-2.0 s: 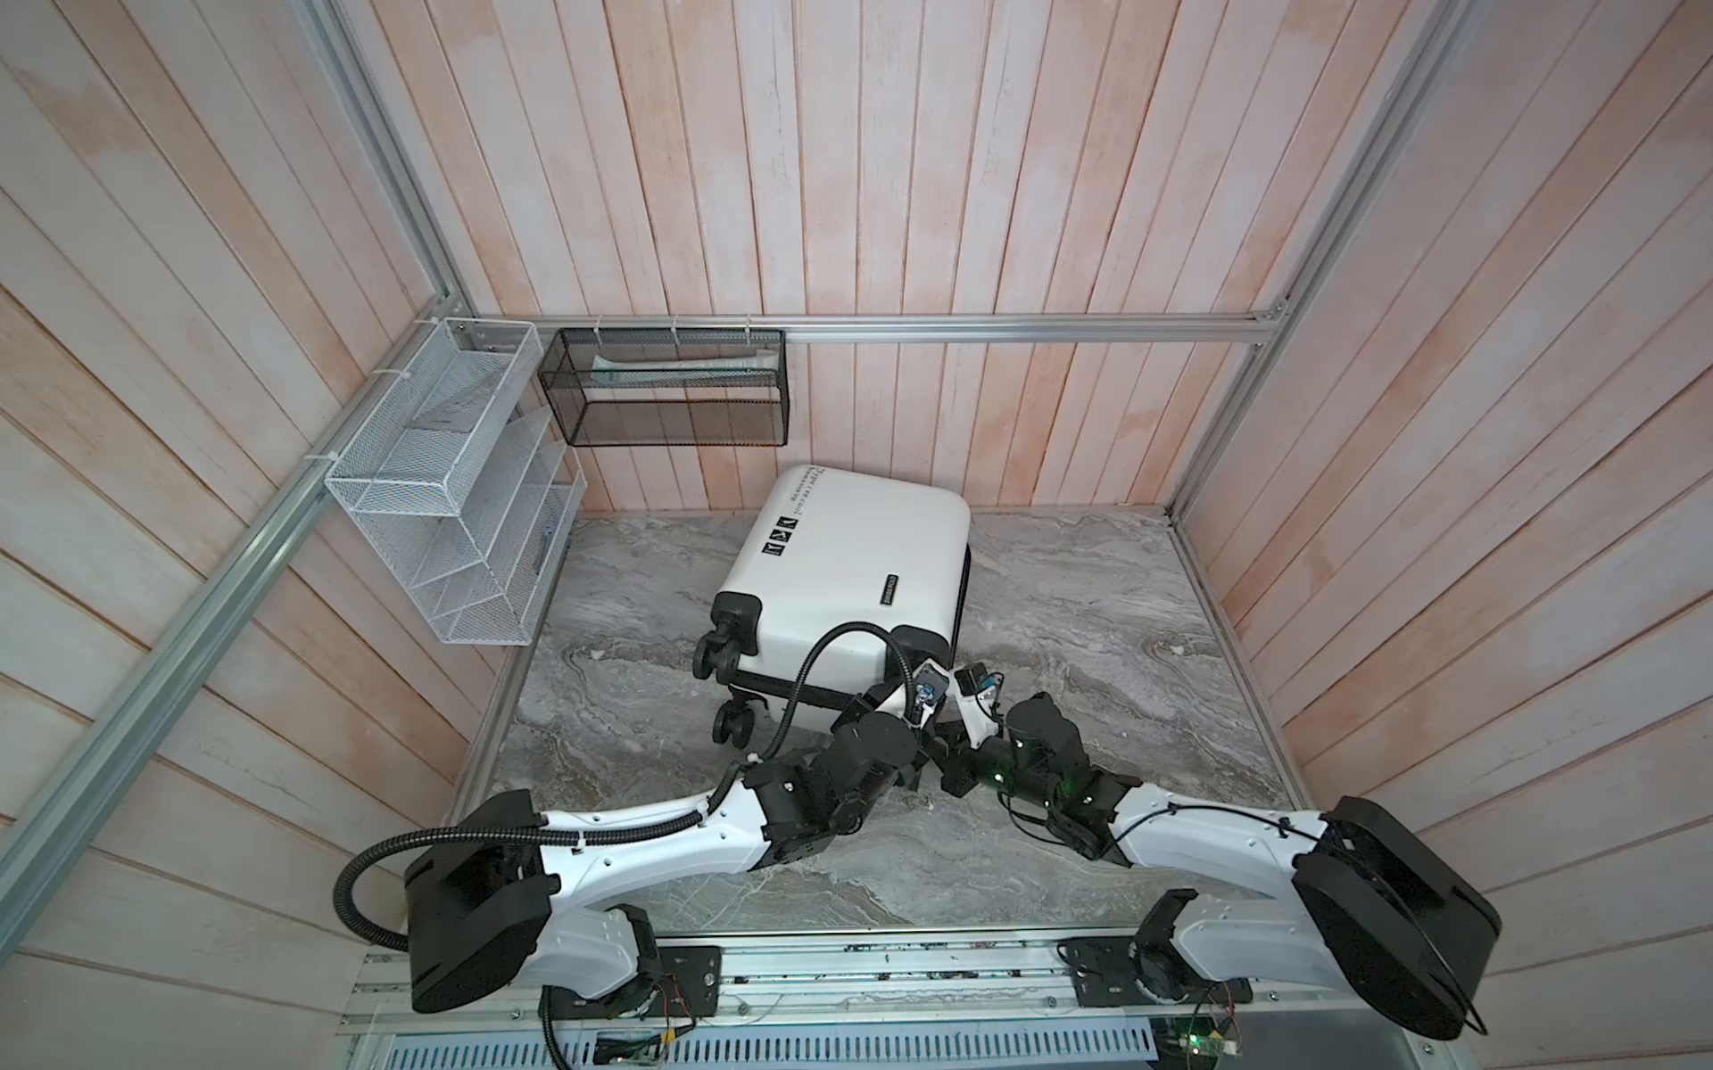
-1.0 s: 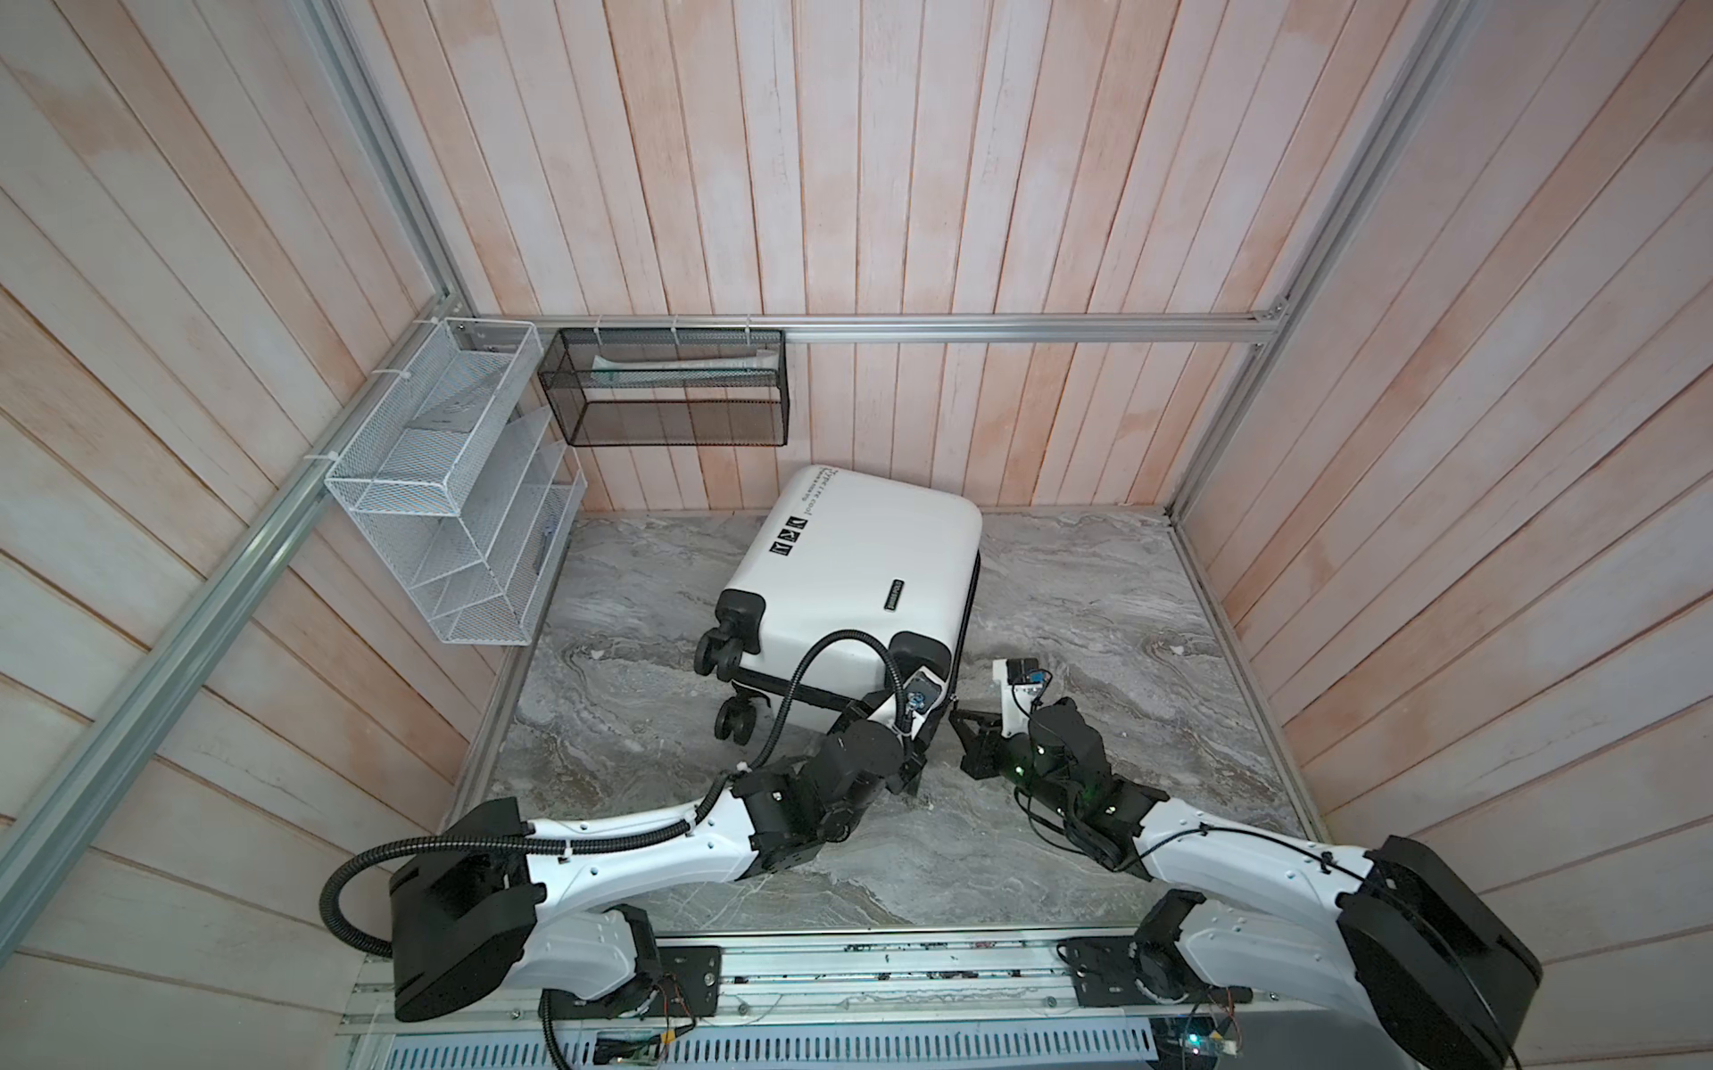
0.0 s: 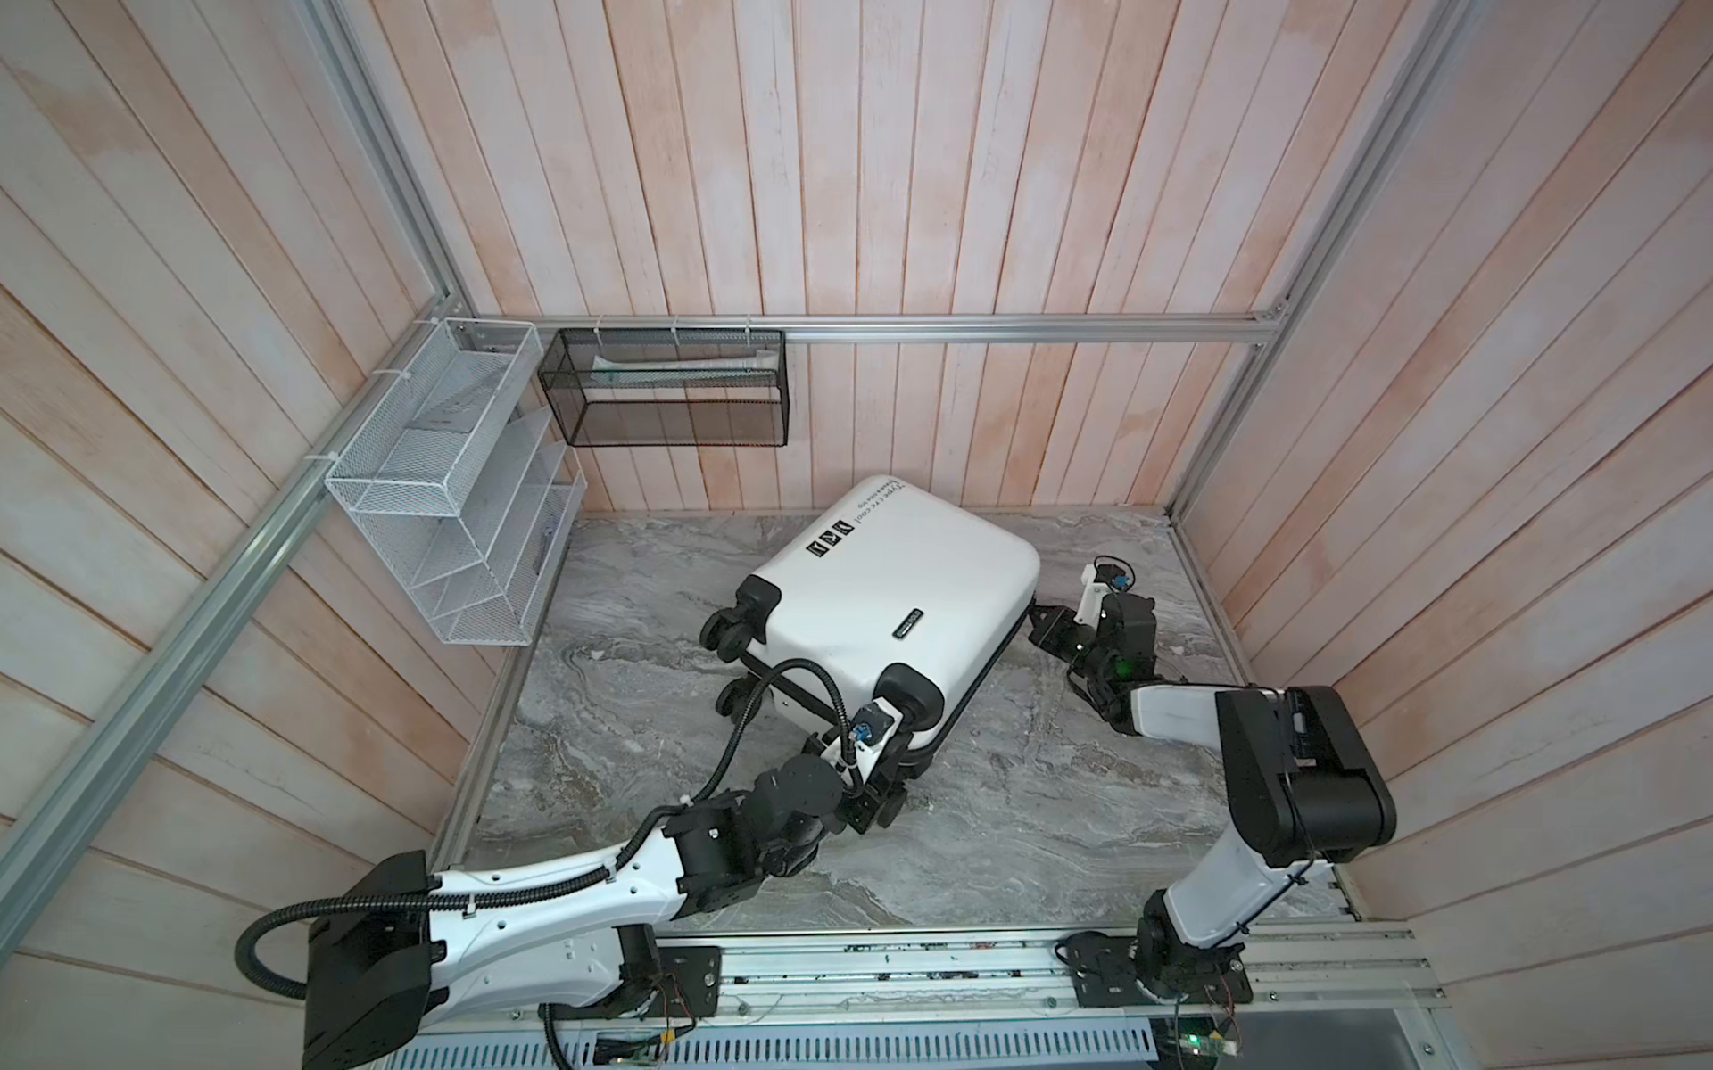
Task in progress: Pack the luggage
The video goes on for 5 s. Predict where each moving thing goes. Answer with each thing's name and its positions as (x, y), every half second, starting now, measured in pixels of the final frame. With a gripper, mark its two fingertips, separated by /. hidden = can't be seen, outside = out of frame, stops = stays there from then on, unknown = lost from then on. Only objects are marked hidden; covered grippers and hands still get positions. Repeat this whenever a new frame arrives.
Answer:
left gripper: (886, 765)/(899, 776) (862, 722)/(880, 731) (838, 679)/(860, 687) (814, 637)/(840, 642) (796, 608)/(823, 613) (788, 548)/(810, 552) (834, 488)/(860, 493) (792, 551)/(828, 550) (791, 602)/(826, 601) (806, 642)/(837, 644) (822, 682)/(848, 687)
right gripper: (1028, 621)/(1033, 602) (1031, 593)/(1044, 578) (1035, 565)/(1055, 554) (1038, 538)/(1065, 530) (1030, 569)/(1045, 550) (1026, 626)/(1039, 607) (1044, 659)/(1068, 648) (1062, 593)/(1089, 587) (1056, 572)/(1078, 563) (1045, 568)/(1061, 554) (1033, 564)/(1044, 546)

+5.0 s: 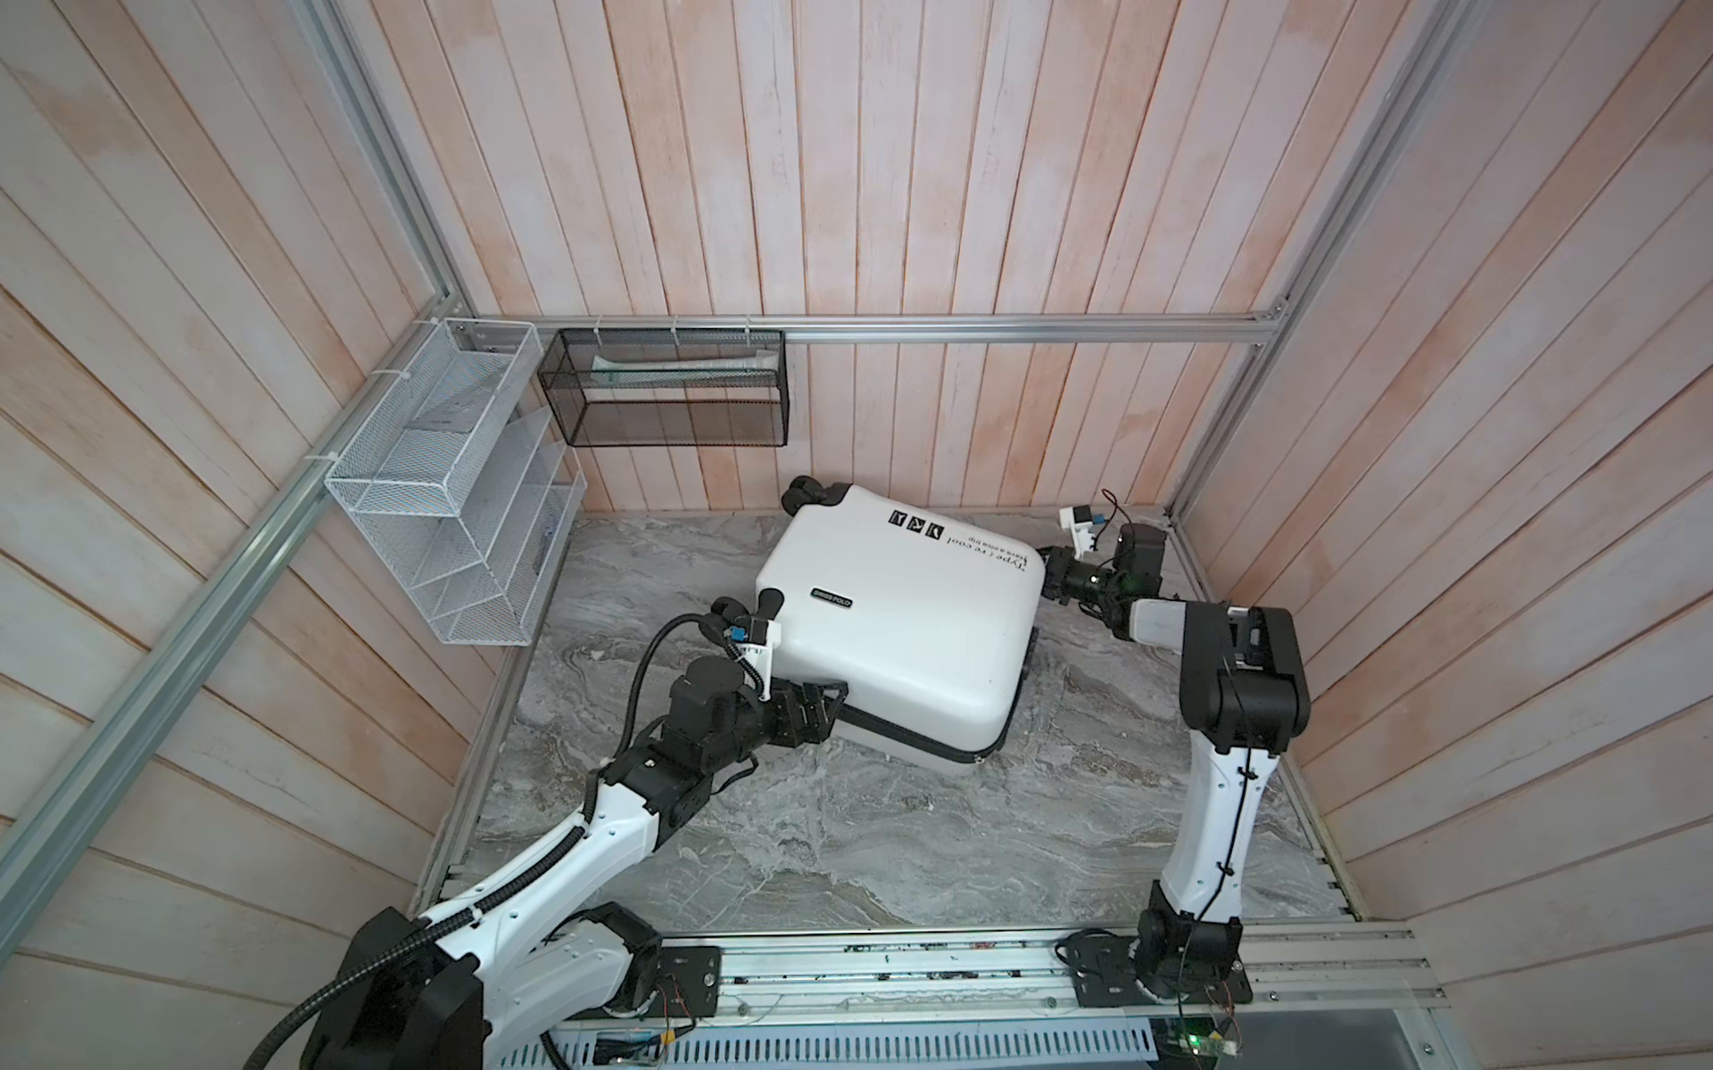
white hard-shell suitcase: (897, 615) (872, 585) (860, 586) (862, 597) (867, 596) (882, 592) stops
left gripper: (822, 682)/(848, 687) (810, 619)/(839, 620) (779, 599)/(806, 593) (760, 584)/(790, 576) (767, 575)/(799, 570) (762, 575)/(792, 568) (751, 595)/(780, 587) (739, 644)/(769, 636) (742, 642)/(772, 634) (747, 637)/(776, 629) (748, 615)/(778, 608)
right gripper: (1033, 564)/(1044, 546) (1012, 601)/(1026, 584) (985, 638)/(1000, 626) (1000, 629)/(1021, 624) (1015, 654)/(1039, 651) (1019, 674)/(1043, 671) (1027, 693)/(1050, 690) (1016, 701)/(1039, 698) (1023, 700)/(1044, 698) (1029, 682)/(1048, 677) (1040, 619)/(1047, 603)

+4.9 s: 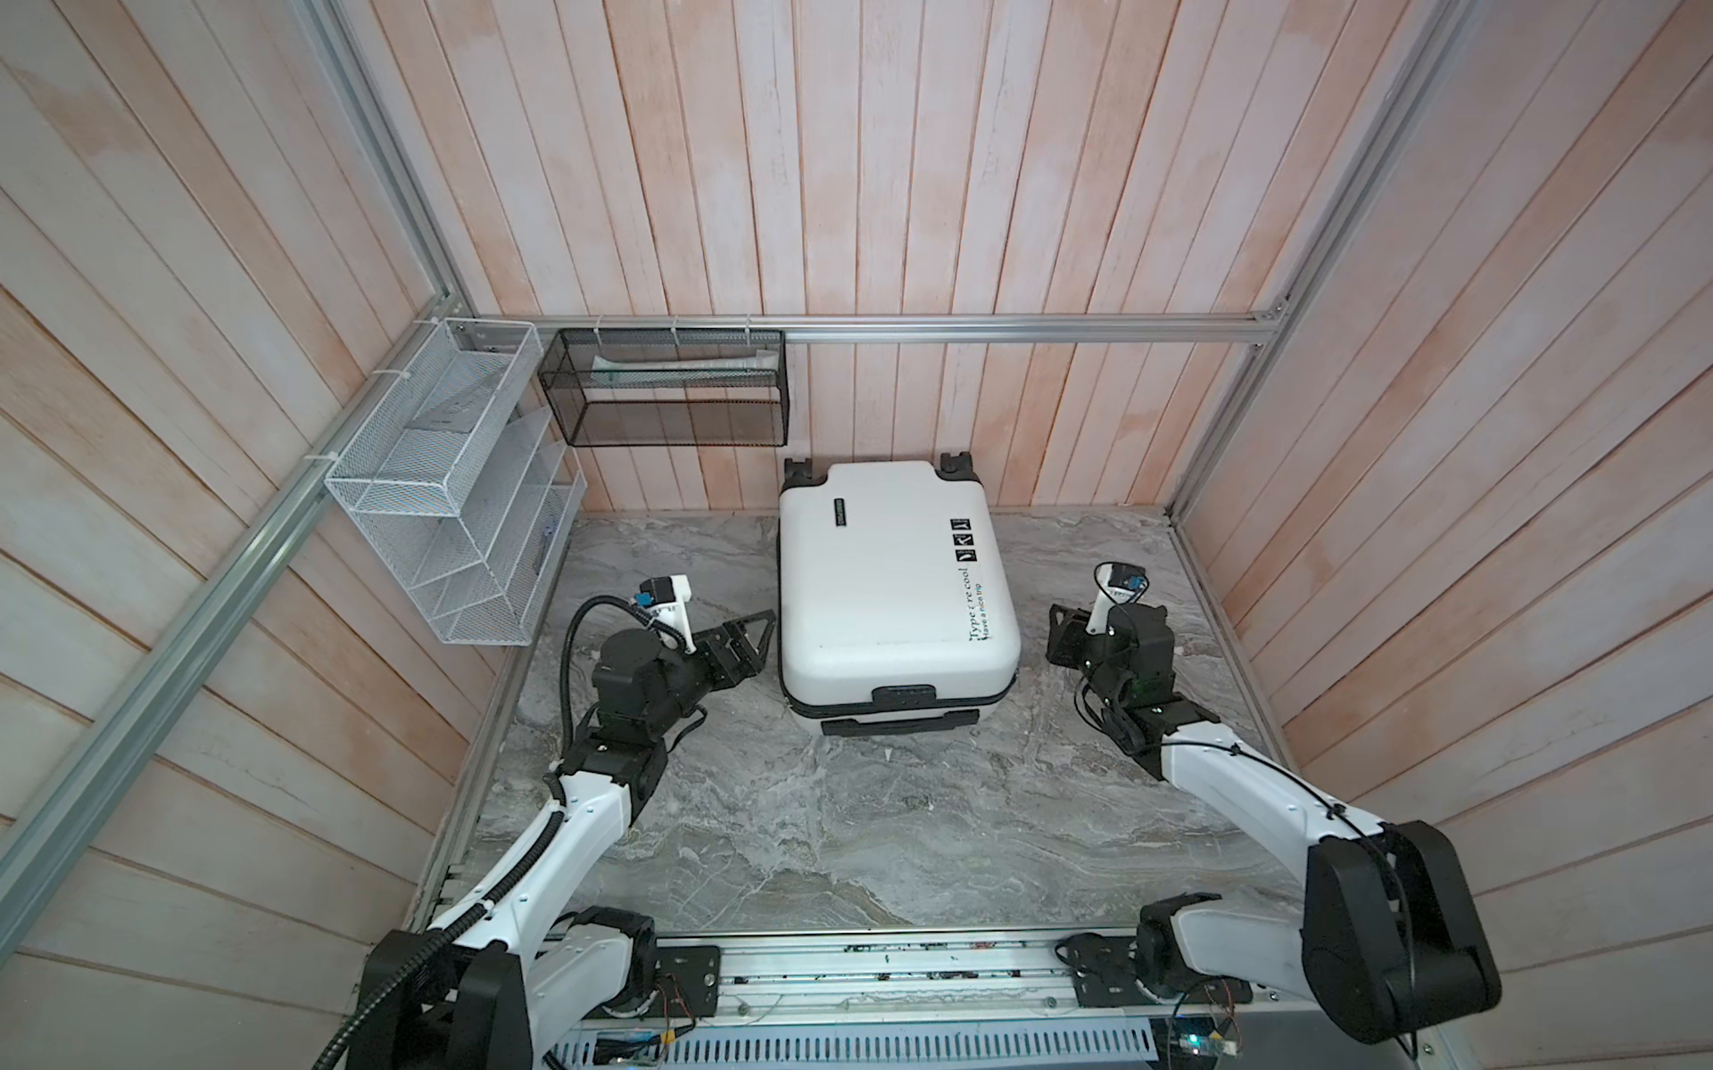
right gripper: (1046, 618)/(1055, 602) (1012, 623)/(1017, 607) (1010, 618)/(1024, 607) (1009, 613)/(1031, 607) (1025, 627)/(1047, 625) (1031, 639)/(1052, 639) (1001, 701)/(1022, 701) (1001, 717)/(1022, 714) (997, 710)/(1016, 705) (993, 704)/(1009, 695) (989, 699)/(1002, 687)

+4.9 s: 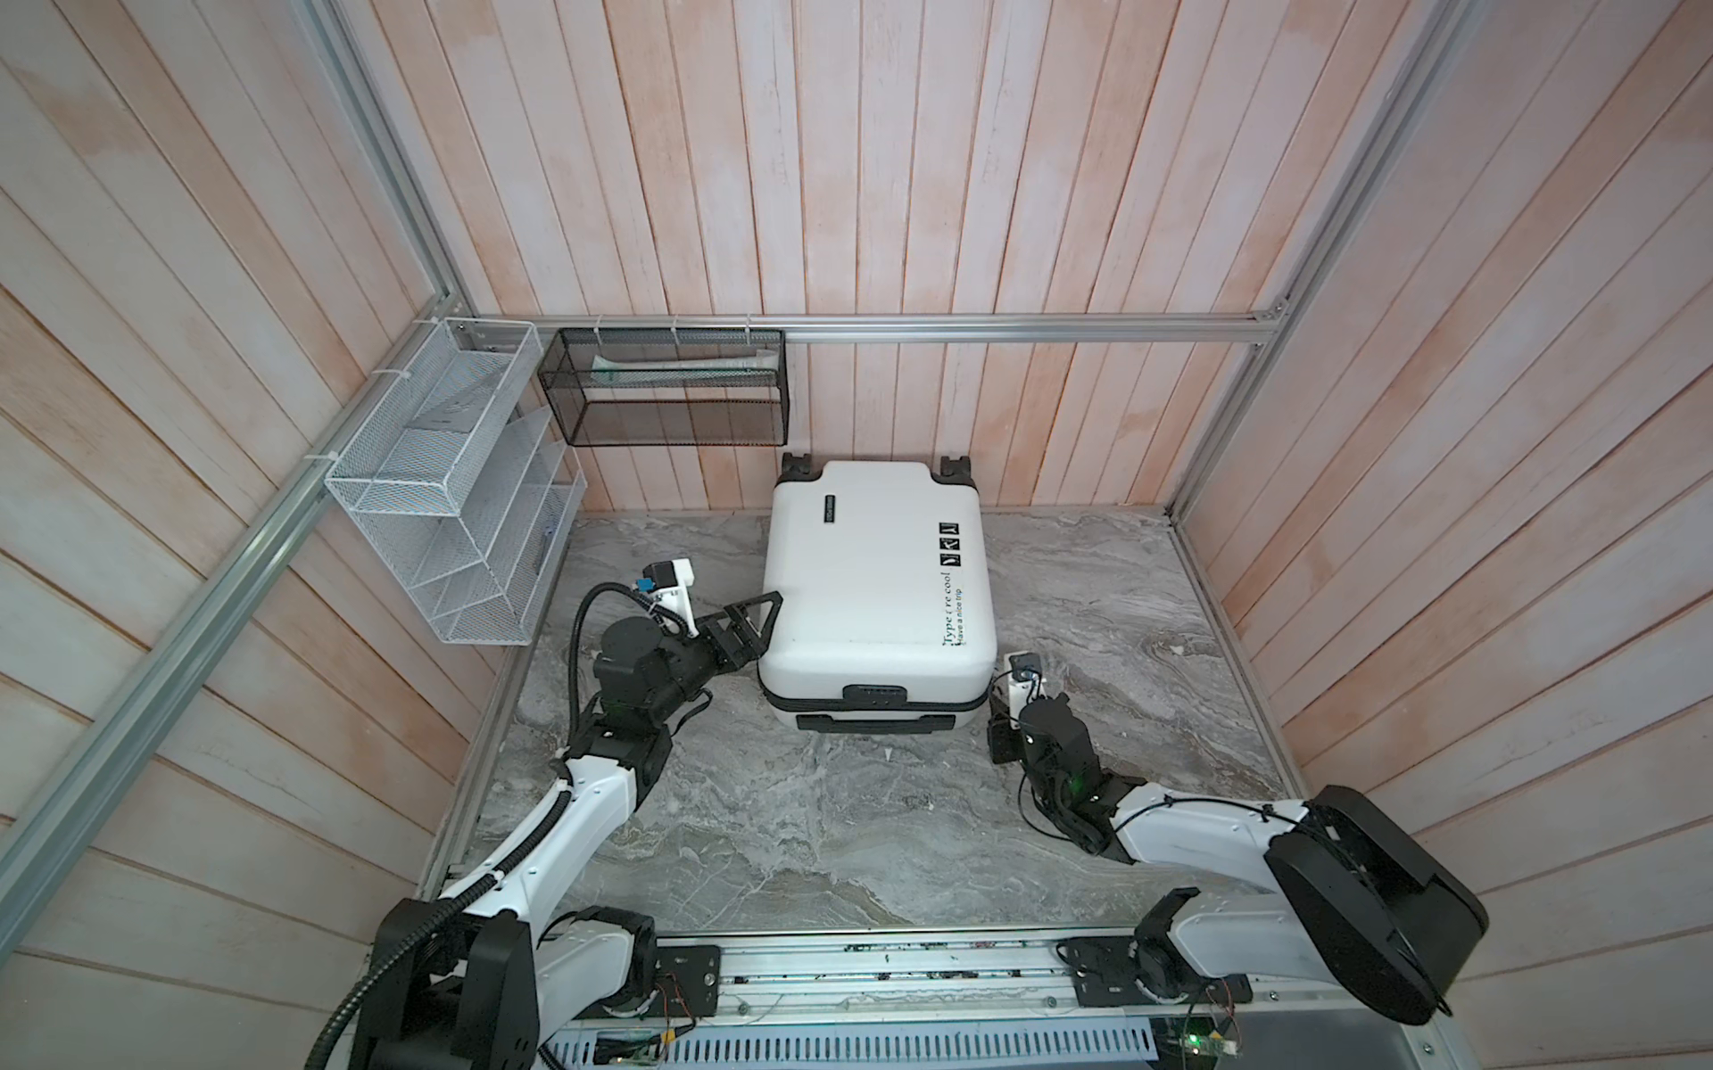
left gripper: (755, 597)/(784, 591) (755, 597)/(784, 591) (757, 607)/(787, 602) (747, 618)/(778, 612) (737, 630)/(769, 622) (717, 684)/(746, 674) (727, 733)/(751, 722) (717, 713)/(755, 710) (687, 675)/(745, 670) (741, 621)/(806, 618) (757, 607)/(816, 605)

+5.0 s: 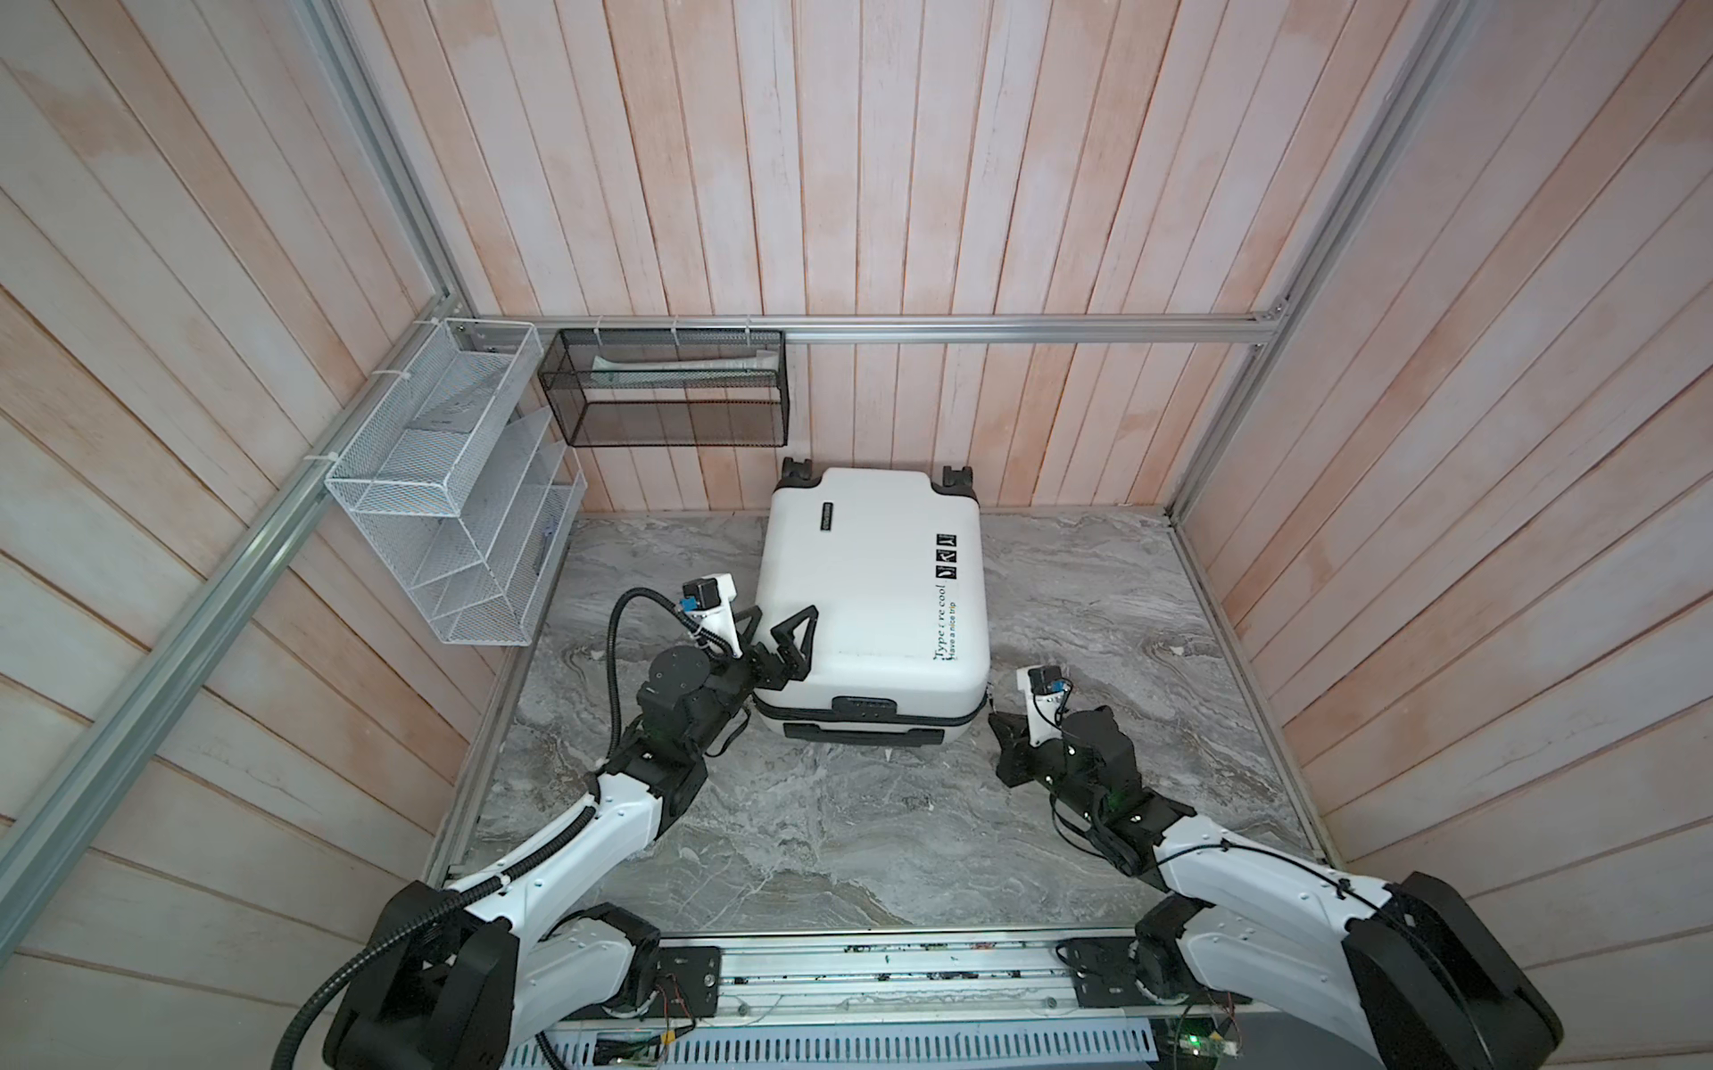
left gripper: (757, 607)/(816, 605) (824, 580)/(878, 586) (805, 644)/(846, 642) (785, 708)/(814, 699) (776, 744)/(798, 730) (780, 740)/(801, 725) (780, 735)/(802, 718) (779, 728)/(800, 713) (780, 723)/(800, 711) stops
right gripper: (985, 714)/(993, 706) (1022, 690)/(1031, 685) stops

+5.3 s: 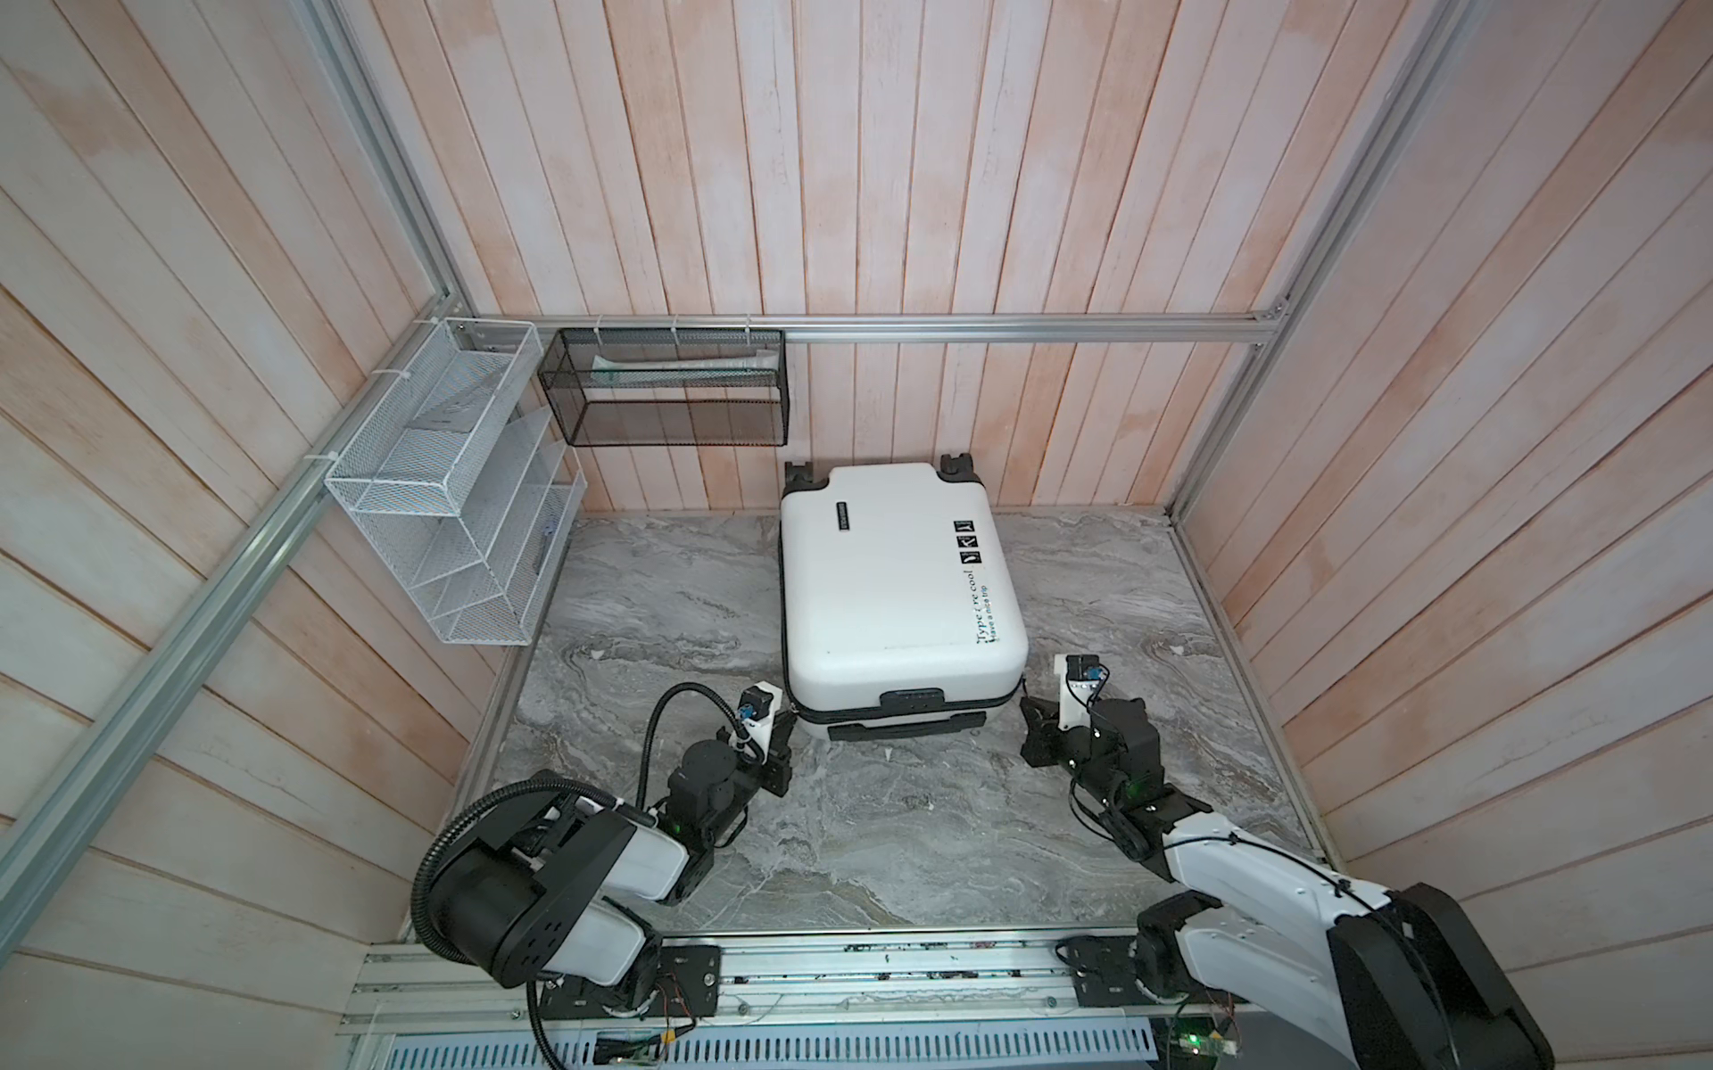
left gripper: (792, 714)/(798, 712) (795, 718)/(800, 716) (803, 733)/(809, 731) (806, 738)/(811, 735) (809, 742)/(814, 739) (821, 744)/(827, 741) (857, 746)/(862, 743) (903, 740)/(908, 738) (901, 737)/(907, 736) (880, 742)/(888, 744) (873, 749)/(881, 752)
right gripper: (1020, 695)/(1028, 690) (1017, 700)/(1025, 695) (1017, 706)/(1025, 701) (1015, 711)/(1023, 706) (1012, 717)/(1020, 712) (1012, 717)/(1020, 712) (1012, 720)/(1020, 714) (1008, 719)/(1016, 714) (1023, 706)/(1040, 690) (1083, 680)/(1106, 643) (1044, 650)/(1049, 629)

